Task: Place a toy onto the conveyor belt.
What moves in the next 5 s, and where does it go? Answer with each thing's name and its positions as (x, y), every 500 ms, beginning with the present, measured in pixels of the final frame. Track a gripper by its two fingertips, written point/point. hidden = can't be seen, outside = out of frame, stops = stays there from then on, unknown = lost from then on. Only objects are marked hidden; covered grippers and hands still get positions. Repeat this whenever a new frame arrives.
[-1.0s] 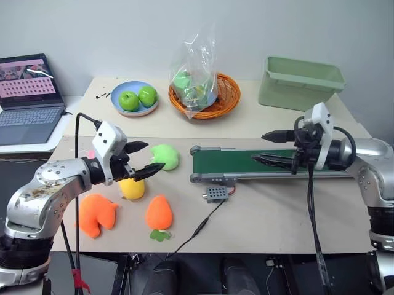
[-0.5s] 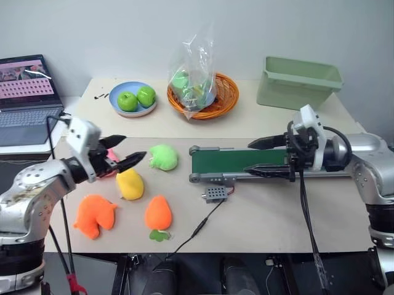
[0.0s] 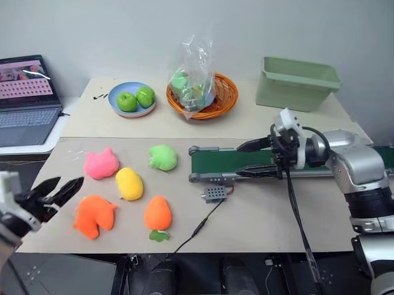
orange plush fish: (96, 214) (96, 214) (96, 214) (93, 205) (92, 142) (186, 52) (194, 127) (209, 152) (212, 157) (214, 155) (240, 154)
left gripper: (60, 178)/(84, 178) (75, 216)/(72, 223) (80, 211)/(78, 219) (94, 200)/(90, 207) (92, 147)/(89, 150) (184, 60)/(175, 58) (195, 121)/(190, 130) (213, 147)/(208, 155) (215, 154)/(210, 162) (218, 141)/(214, 170) (180, 142)/(183, 167)
right gripper: (236, 149)/(235, 172) (231, 151)/(230, 173) (241, 147)/(239, 171) (244, 143)/(241, 166) (243, 140)/(240, 163) (244, 138)/(240, 162) (256, 138)/(249, 162) (261, 139)/(253, 162) (266, 142)/(257, 165) (266, 141)/(257, 164) (265, 135)/(257, 160)

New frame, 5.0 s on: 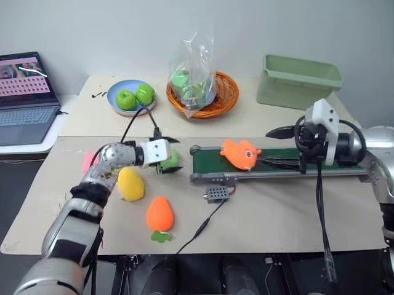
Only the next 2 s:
orange plush fish: (240, 154) (273, 154) (292, 154) hidden hidden
left gripper: (180, 142)/(183, 167) (176, 132)/(188, 155) (169, 129)/(184, 149) (168, 131)/(182, 151) (166, 133)/(180, 153)
right gripper: (265, 135)/(257, 160) (256, 131)/(249, 157) (252, 132)/(246, 157) (250, 132)/(244, 156) (249, 132)/(243, 156)

